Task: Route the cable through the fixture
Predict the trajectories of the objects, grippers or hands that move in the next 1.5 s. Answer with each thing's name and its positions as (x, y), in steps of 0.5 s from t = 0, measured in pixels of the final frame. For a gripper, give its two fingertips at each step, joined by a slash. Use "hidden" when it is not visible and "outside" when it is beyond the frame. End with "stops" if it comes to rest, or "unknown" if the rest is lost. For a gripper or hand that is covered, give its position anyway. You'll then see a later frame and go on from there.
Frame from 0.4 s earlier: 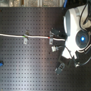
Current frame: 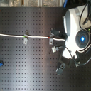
white cable with colored marks: (44, 37) (45, 38) (47, 38) (45, 38)
robot's right gripper: (67, 43)/(67, 42) (68, 43)/(68, 42) (72, 40)/(72, 40) (69, 41)/(69, 40)

